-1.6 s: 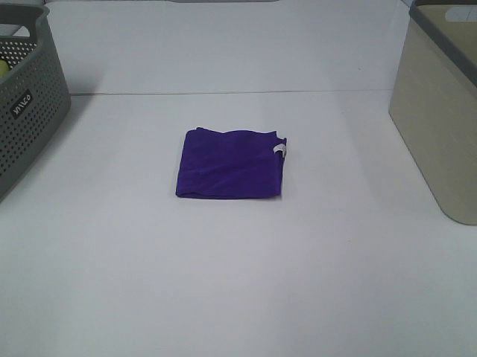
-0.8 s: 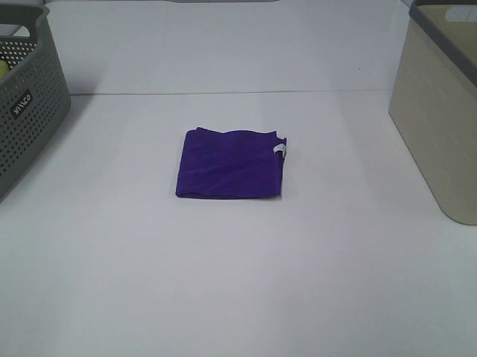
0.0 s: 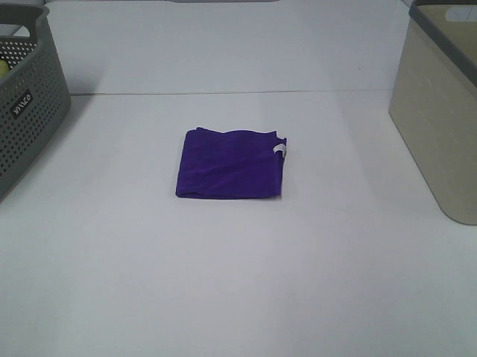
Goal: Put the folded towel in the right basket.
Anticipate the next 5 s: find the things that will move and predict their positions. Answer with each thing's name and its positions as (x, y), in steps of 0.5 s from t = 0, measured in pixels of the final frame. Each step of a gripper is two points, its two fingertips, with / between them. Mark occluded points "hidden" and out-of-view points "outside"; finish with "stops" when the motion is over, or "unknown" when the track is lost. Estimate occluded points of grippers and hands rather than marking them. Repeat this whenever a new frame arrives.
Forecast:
black robot gripper: outside outside outside outside outside outside outside (316, 94)/(388, 119) (299, 118)/(364, 141) (268, 134)/(322, 155) (256, 151)/(308, 170)

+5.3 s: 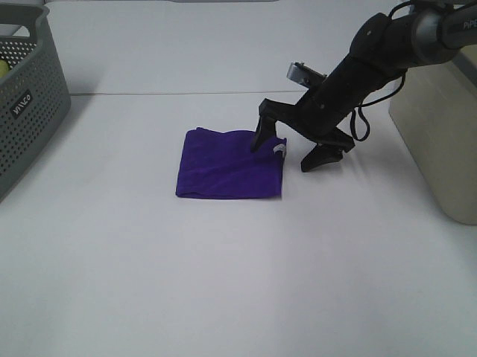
folded purple towel: (231, 164) (211, 171) (192, 177) (226, 102) (282, 3) hidden hidden hidden hidden hidden hidden
black robot gripper: (253, 151)/(303, 170) (231, 161)/(261, 175) (210, 171)/(219, 179) (206, 80)/(209, 84) outside outside outside outside outside outside outside

